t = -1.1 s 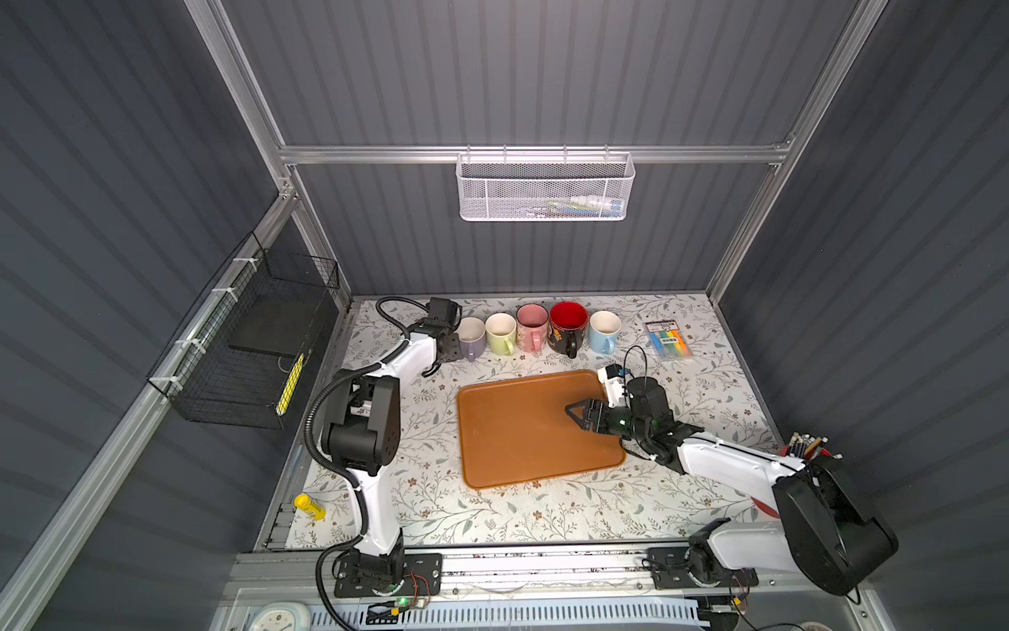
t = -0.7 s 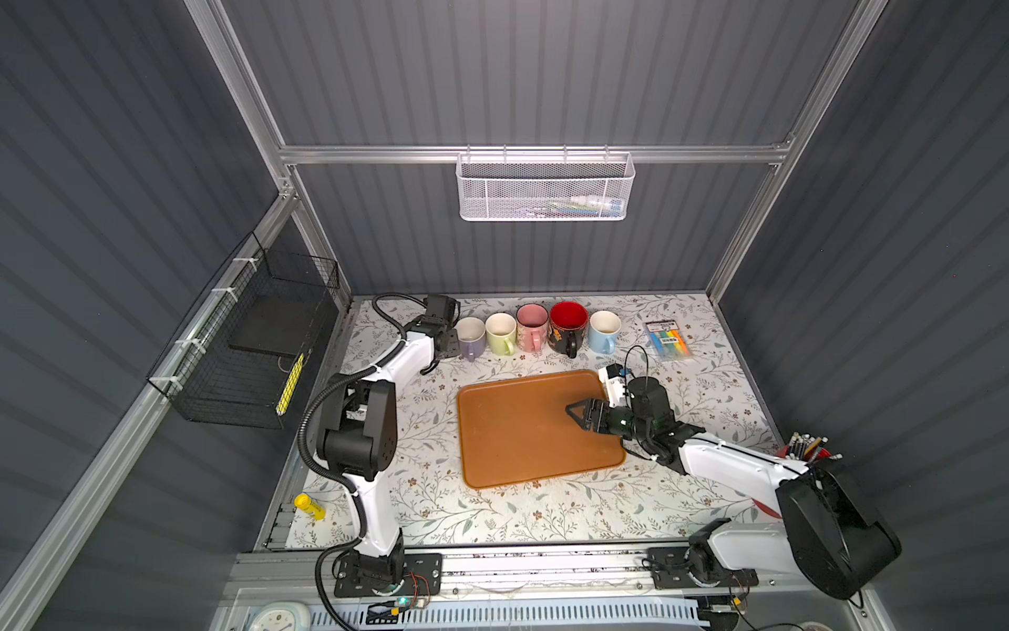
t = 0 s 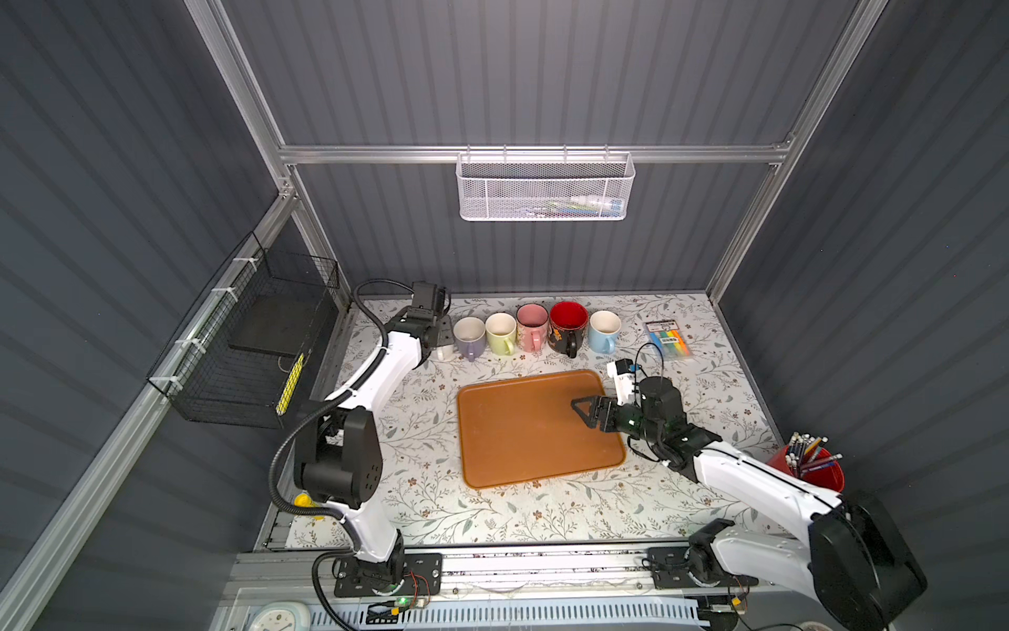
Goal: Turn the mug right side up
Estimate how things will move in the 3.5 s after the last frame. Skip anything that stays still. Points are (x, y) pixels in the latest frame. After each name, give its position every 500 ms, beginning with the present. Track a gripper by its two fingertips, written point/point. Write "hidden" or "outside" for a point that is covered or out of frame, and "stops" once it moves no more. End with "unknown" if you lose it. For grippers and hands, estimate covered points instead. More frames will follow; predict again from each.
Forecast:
robot's left gripper: (420, 334)/(444, 330) (404, 357)/(442, 350) (388, 391)/(430, 380) (386, 396)/(425, 390) (381, 388)/(418, 381) (386, 395)/(423, 389) (389, 382)/(426, 377) (389, 382)/(426, 378)
robot's right gripper: (572, 403)/(591, 404) (595, 383)/(624, 382) (628, 375)/(669, 376) (653, 374)/(695, 379) (671, 371)/(713, 381) (661, 385)/(702, 391) (664, 367)/(703, 373) (663, 367)/(702, 373)

